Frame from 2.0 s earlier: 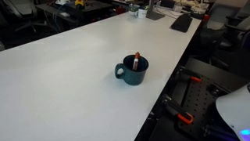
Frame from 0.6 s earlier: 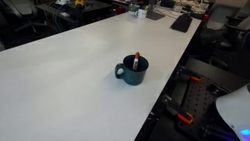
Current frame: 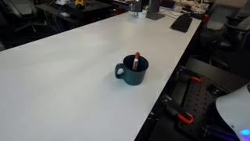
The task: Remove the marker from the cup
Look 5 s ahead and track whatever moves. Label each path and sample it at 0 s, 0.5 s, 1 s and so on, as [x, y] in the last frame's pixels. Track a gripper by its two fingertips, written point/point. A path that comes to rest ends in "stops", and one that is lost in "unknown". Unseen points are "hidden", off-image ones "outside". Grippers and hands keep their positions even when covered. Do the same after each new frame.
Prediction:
gripper: [154, 12]/[139, 12] [150, 28]/[136, 31] [146, 43]/[133, 47] [146, 45]/[134, 50] [146, 51]/[134, 57] [142, 57]/[134, 62] [140, 65]/[138, 66] [141, 64]/[137, 68] [142, 63]/[136, 68] [142, 58]/[131, 65] [139, 49]/[127, 56]

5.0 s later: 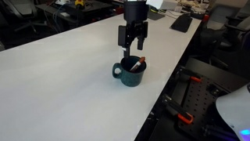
gripper: [139, 49]/[127, 56] [140, 50]/[128, 57] [140, 53]/[130, 61] [140, 55]/[133, 63] [140, 56]/[134, 64] [140, 56]/[134, 64] [136, 52]/[132, 60] [135, 51]/[136, 59] [137, 52]/[141, 59] [138, 56]/[143, 63] [141, 67]/[145, 72]

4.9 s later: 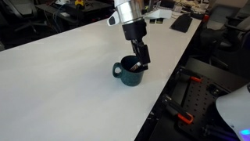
gripper: [141, 65]/[145, 71] [142, 68]/[143, 69] [142, 68]/[142, 68] [139, 67]/[139, 67] [128, 63]/[128, 63] [127, 62]/[127, 62] [127, 62]/[127, 62] [120, 56]/[123, 62] [115, 48]/[120, 57] [120, 53]/[125, 63] [120, 53]/[125, 63]

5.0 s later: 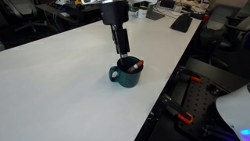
brown-capped marker: [132, 69] [132, 69] [132, 69] [132, 69] [132, 69] [132, 69] [132, 69] [132, 69] [132, 69] [135, 68] [138, 69]
dark green mug: [127, 72] [127, 72] [127, 72] [127, 72] [127, 72] [127, 72] [127, 72] [127, 72] [127, 72] [131, 72] [136, 72]
gripper: [120, 53]/[125, 63] [117, 50]/[122, 60] [121, 36]/[124, 43] [128, 34]/[133, 42] [131, 36]/[136, 44] [127, 44]/[132, 54] [124, 54]/[130, 65] [127, 59]/[132, 68] [129, 60]/[133, 68] [136, 63]/[141, 71] [143, 68]/[145, 71]

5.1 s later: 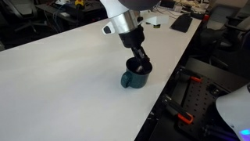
brown-capped marker: [139, 69] [138, 68] [130, 62] [123, 55] [117, 42] [118, 30] [127, 30] [131, 39] [132, 55] [133, 57] [133, 57]
dark green mug: [137, 73] [137, 73] [130, 73] [124, 73] stops
gripper: [143, 68]/[145, 71] [142, 66]/[144, 69] [134, 58]/[136, 61] [127, 52]/[129, 55] [118, 35]/[120, 38] [120, 27]/[121, 29] [131, 29]/[131, 31] [135, 38]/[134, 40] [137, 56]/[137, 58] [139, 60]/[140, 62] [139, 60]/[140, 62]

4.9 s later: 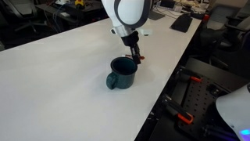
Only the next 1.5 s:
gripper: [139, 60]/[140, 62] [139, 60]/[140, 62] [135, 52]/[136, 61] [133, 49]/[134, 59]

